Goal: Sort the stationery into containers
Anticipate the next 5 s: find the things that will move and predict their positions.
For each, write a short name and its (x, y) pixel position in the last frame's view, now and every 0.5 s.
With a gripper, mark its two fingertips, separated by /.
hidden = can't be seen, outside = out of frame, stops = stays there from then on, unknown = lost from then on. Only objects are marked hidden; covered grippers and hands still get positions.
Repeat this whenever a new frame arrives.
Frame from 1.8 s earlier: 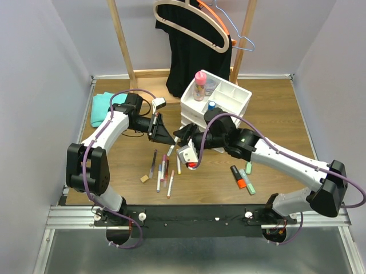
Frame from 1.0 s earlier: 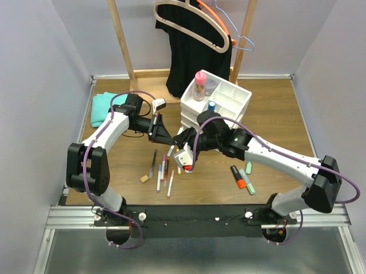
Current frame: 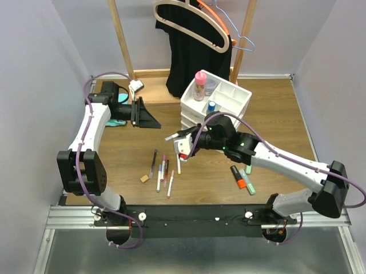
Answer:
white marker with grey cap: (177, 135) (205, 99) (221, 77) (221, 78) (222, 82) stops
white marker with yellow cap: (178, 162) (178, 162) (178, 162) (178, 162) (178, 162) (178, 162) (178, 162) (178, 162) (178, 162) (178, 162) (174, 146)
robot's left gripper: (161, 126)/(162, 125) (157, 122)/(158, 123) (157, 126)/(159, 127) (158, 128)/(159, 128) (157, 129)/(159, 129) (149, 140)/(156, 140) (138, 144)/(147, 144) (124, 139)/(133, 137) (125, 141)/(135, 139) stops
robot's right gripper: (177, 135)/(177, 133) (206, 87)/(207, 85) (219, 81)/(220, 80) (220, 79)/(221, 78) (218, 85)/(224, 82) (218, 94)/(224, 87) (191, 138)/(190, 130) (169, 147)/(173, 139) (175, 154)/(179, 153) (174, 155)/(180, 153) (177, 155)/(177, 155)

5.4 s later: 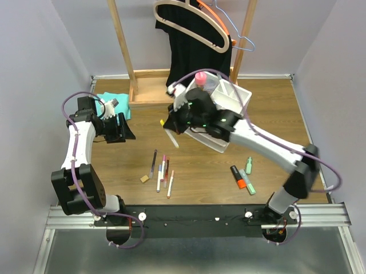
white marker with yellow cap: (170, 134) (202, 77) (215, 82) (215, 85) (217, 86) (217, 86) (222, 83) (229, 78) (230, 84) (228, 89) (229, 92)
robot's left gripper: (126, 140)/(135, 137) (128, 137)/(137, 135) (128, 137)/(137, 135) (129, 137)/(138, 136) (129, 139)/(138, 137) (130, 139)/(139, 137) (130, 138)/(139, 137) (133, 133)/(142, 132) stops
robot's right gripper: (164, 126)/(164, 126) (209, 61)/(209, 61) (228, 56)/(228, 56) (212, 78)/(218, 75) (213, 86)/(217, 84) (214, 87)/(216, 86) (217, 88)/(218, 87) (236, 82)/(237, 81) (243, 82)/(243, 81) (240, 82)/(240, 81) (241, 84)/(240, 83)

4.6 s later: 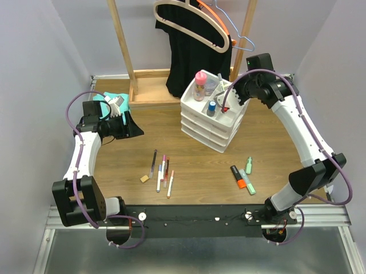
robot's left gripper: (135, 133)/(144, 132) (135, 132)/(144, 131) (136, 132)/(144, 131) (136, 132)/(144, 130) (138, 135)/(146, 134) (142, 150)/(153, 148) (115, 132)/(127, 128) (97, 140)/(110, 133) (97, 141)/(109, 135) (99, 143)/(110, 136) (103, 141)/(114, 134)
robot's right gripper: (240, 82)/(239, 81) (240, 84)/(239, 83) (242, 81)/(239, 76) (253, 71)/(251, 64) (250, 84)/(256, 80) (211, 146)/(221, 133) (183, 154)/(177, 140) (154, 159)/(149, 153) (151, 169)/(146, 167) (153, 169)/(148, 168) (157, 169)/(155, 169)

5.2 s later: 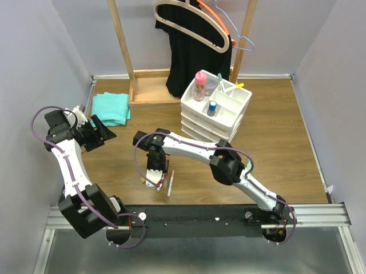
dark purple pen with clear cap: hidden hidden (162, 118) (202, 66) (233, 72) (240, 82) (239, 79) (236, 75) (232, 77) (229, 81) (221, 81)
robot's left gripper: (104, 142)/(115, 135) (106, 142)/(116, 135) (113, 136)/(124, 133) (129, 127)/(139, 125) (132, 127)/(143, 125) (133, 126)/(144, 124) (133, 126)/(144, 124) (133, 127)/(144, 125) (133, 127)/(144, 126) (133, 128)/(144, 126) (132, 132)/(143, 130)
robot's right gripper: (158, 169)/(156, 169) (158, 162)/(158, 162) (158, 119)/(158, 119) (206, 60)/(206, 60) (237, 64)/(237, 64) (240, 80)/(240, 80) (240, 73)/(240, 73) (237, 68)/(237, 68) (233, 72)/(233, 72) (229, 76)/(232, 75) (236, 78)/(241, 75)

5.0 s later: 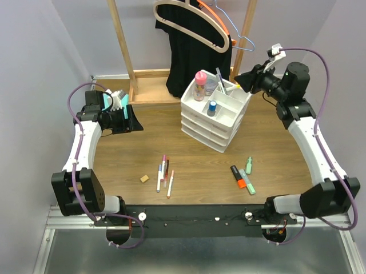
white marker with pink cap: (164, 168) (164, 168) (164, 168) (164, 168) (164, 169) (162, 170) (176, 133) (196, 110) (217, 94) (233, 81) (227, 81)
white marker with blue cap: (159, 178) (159, 178) (159, 178) (159, 178) (159, 178) (151, 178) stops
robot's left gripper: (132, 130)/(143, 129) (147, 153)/(158, 151) (156, 157)/(162, 156) (157, 157)/(163, 157) (161, 160)/(166, 161) (164, 162)/(164, 162) (178, 123)/(178, 123) (215, 77)/(215, 77) (236, 68)/(236, 68) (235, 72)/(235, 72) (225, 74)/(230, 82)
robot's right gripper: (235, 78)/(240, 75) (232, 111)/(238, 107) (234, 121)/(239, 117) (234, 121)/(240, 118) (235, 122)/(240, 119) (235, 121)/(241, 118) (240, 109)/(247, 105) (251, 104)/(259, 102) (256, 107)/(263, 106) (256, 112)/(263, 110) (253, 112)/(261, 111)

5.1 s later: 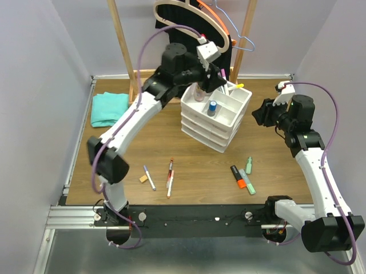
white marker with blue cap: (149, 178) (149, 178) (149, 178) (149, 178) (149, 178) (152, 173) (165, 152) (185, 113) (213, 80) (222, 79) (228, 82)
robot's left gripper: (220, 71)/(226, 81) (172, 125)/(182, 134) (159, 159)/(168, 164) (139, 170)/(148, 168) (143, 170)/(149, 169) (147, 173)/(150, 172) (165, 147)/(165, 147) (183, 108)/(183, 108) (214, 72)/(214, 72) (229, 72)/(229, 72) (229, 78)/(229, 78)
robot's right gripper: (253, 112)/(260, 111) (252, 113)/(259, 112) (248, 118)/(254, 117) (247, 118)/(253, 117) (247, 118)/(253, 117) (247, 121)/(253, 120) (247, 120)/(252, 119) (247, 108)/(252, 107) (249, 108)/(254, 107) (250, 110)/(255, 109) (249, 113)/(255, 111)

